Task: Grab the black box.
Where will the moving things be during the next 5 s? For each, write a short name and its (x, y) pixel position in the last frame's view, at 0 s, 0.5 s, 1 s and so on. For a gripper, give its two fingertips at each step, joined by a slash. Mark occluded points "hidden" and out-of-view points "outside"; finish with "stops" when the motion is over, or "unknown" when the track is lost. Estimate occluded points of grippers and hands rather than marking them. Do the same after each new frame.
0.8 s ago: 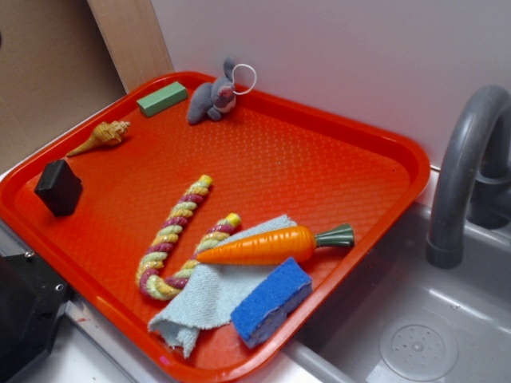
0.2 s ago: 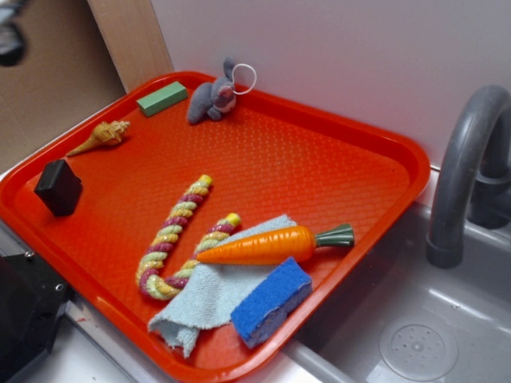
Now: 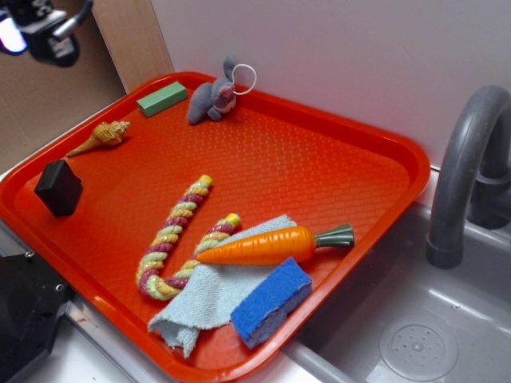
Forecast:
black box: (59, 188) (59, 188) (59, 188) (59, 188) (59, 188) (59, 188) (61, 193) (64, 204) (71, 201) stops
robot's right gripper: (20, 50)/(61, 59) (46, 98)/(99, 89) (62, 132)/(115, 124) (39, 135)/(92, 129) (16, 160)/(70, 159) (2, 171)/(55, 170) (1, 188)/(52, 189) (16, 203)/(65, 203) (52, 185)/(90, 194) (56, 156)/(59, 181) (78, 146)/(65, 186)

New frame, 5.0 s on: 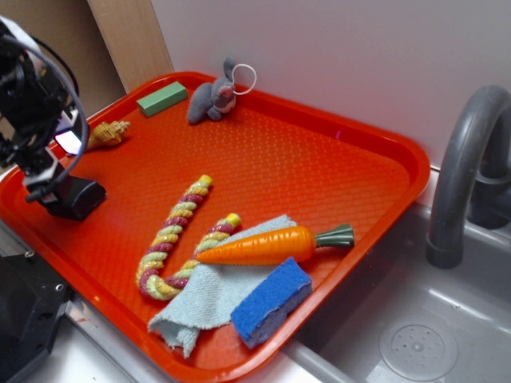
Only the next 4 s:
black box: (74, 199) (74, 199) (71, 195) (70, 193) (71, 188) (69, 176) (57, 137) (44, 98) (31, 59)
robot's right gripper: (78, 146)/(65, 186) (96, 156)/(78, 198) (86, 153)/(62, 193) (85, 134)/(59, 175) (63, 159)/(29, 201) (88, 169)/(60, 211) (97, 174)/(78, 205) (22, 123)/(20, 143) (16, 60)/(39, 71)

